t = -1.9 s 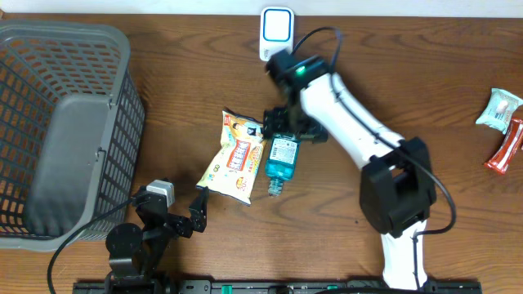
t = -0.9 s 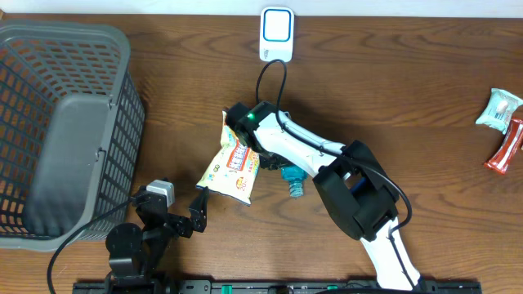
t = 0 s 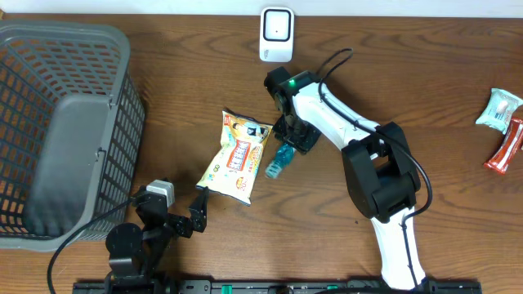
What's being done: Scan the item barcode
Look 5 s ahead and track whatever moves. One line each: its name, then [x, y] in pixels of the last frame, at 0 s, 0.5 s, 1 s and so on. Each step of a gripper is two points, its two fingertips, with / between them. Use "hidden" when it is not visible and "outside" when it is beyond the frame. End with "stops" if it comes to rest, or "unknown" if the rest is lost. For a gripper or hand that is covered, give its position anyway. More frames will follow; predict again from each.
blue mouthwash bottle: [290, 148] [290, 147] [291, 147] [292, 148] [293, 148] [293, 148] [293, 148] [292, 148] [292, 144] [290, 136] [288, 133]
robot's right gripper: [289, 143]/[301, 152] [285, 139]/[298, 150] [282, 123]/[308, 142] [279, 113]/[314, 123] [286, 126]/[304, 84] [291, 158]/[286, 120] [288, 160]/[283, 127] [290, 165]/[284, 135] [284, 159]/[282, 141] [276, 138]/[279, 128] [270, 139]/[283, 120]

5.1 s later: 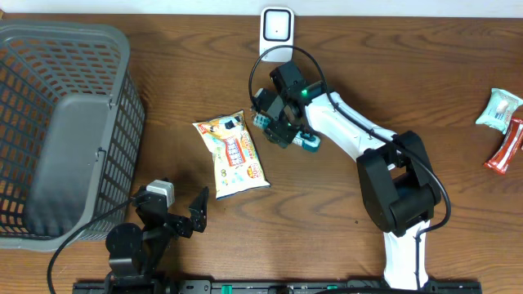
blue mouthwash bottle: [288, 133] [288, 134] [288, 134] [288, 134] [292, 135] [306, 143] [320, 151] [329, 165] [319, 171] [312, 158] [305, 121]
robot's right gripper: [270, 138]/[283, 118] [263, 126]/[285, 98] [260, 132]/[280, 104] [267, 141]/[280, 122] [273, 131]/[277, 125] [267, 129]/[272, 124] [301, 108]/[307, 103] [299, 157]/[303, 152] [292, 162]/[297, 158] [286, 145]/[290, 140] [278, 107]/[286, 100]

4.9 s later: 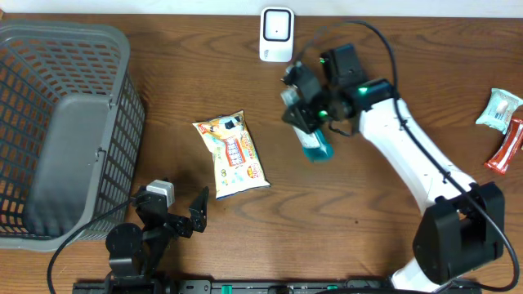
blue mouthwash bottle: [307, 127] [296, 94] [288, 26] [317, 34] [346, 42] [373, 40] [399, 30] [424, 20] [445, 47] [465, 84] [477, 106]
yellow and white snack bag: [233, 154] [233, 154] [233, 154] [233, 154] [233, 154] [233, 154] [233, 154] [233, 154] [235, 153] [237, 151] [242, 143]
robot's right gripper: [284, 115]/[291, 109] [278, 78]/[287, 69] [273, 14]/[279, 5] [270, 16]/[274, 8] [301, 25]/[304, 17] [431, 69]/[441, 64] [457, 86]/[498, 84] [373, 32]/[409, 44] [222, 117]/[258, 109] [226, 164]/[248, 155] [249, 158]/[249, 158]

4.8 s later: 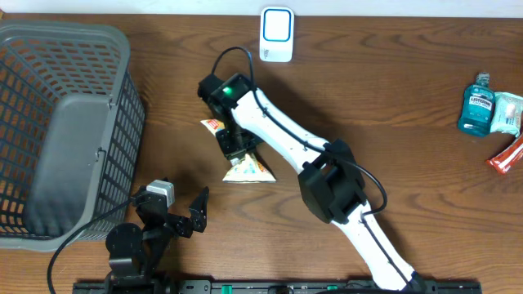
yellow and white snack bag: [239, 149] [248, 134] [258, 118] [267, 103] [282, 119] [274, 139] [266, 147] [264, 145] [257, 139] [250, 133] [248, 123]
robot's right gripper: [244, 156]/[244, 156] [252, 124]/[252, 124] [261, 108]/[261, 108] [265, 106]/[265, 106] [286, 119]/[286, 119] [276, 143]/[291, 136] [251, 137]/[282, 112] [263, 152]/[279, 140] [284, 158]/[284, 158] [250, 169]/[250, 169] [241, 126]/[241, 126]

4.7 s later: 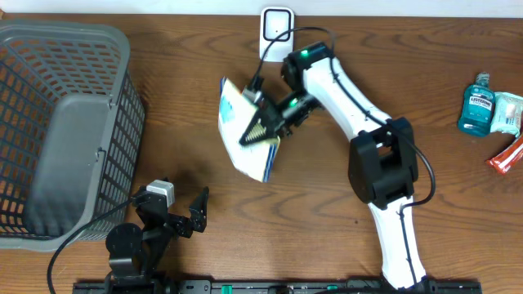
yellow and white snack bag: [248, 131] [248, 118] [248, 106] [249, 78] [250, 40] [265, 14] [331, 38] [396, 61] [445, 81] [469, 95] [479, 101]
robot's right gripper: [242, 141]/[242, 141] [241, 125]/[241, 125] [250, 131]/[250, 131] [248, 62]/[248, 62] [260, 12]/[260, 12] [261, 20]/[261, 20] [307, 21]/[307, 21] [415, 59]/[415, 59] [459, 87]/[461, 87] [478, 104]/[495, 106] [490, 42]/outside

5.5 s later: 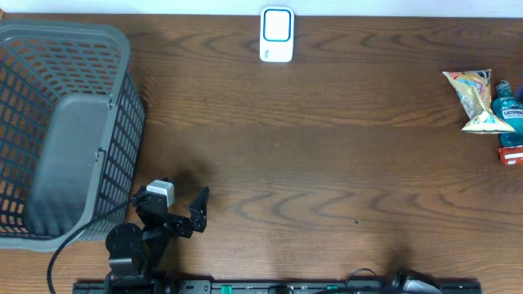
robot's left gripper: [168, 180]/[206, 189] [168, 180]/[206, 189] [168, 180]/[206, 189] [168, 180]/[206, 189] [168, 180]/[206, 189] [168, 180]/[206, 189] [168, 180]/[206, 189] [168, 180]/[206, 189] [168, 180]/[206, 189] [161, 163]/[202, 177] [143, 164]/[187, 170]
robot's right gripper: outside outside [499, 280]/outside [470, 244]/outside [427, 165]/[486, 169] [401, 155]/[450, 159] [390, 161]/[435, 165] stops

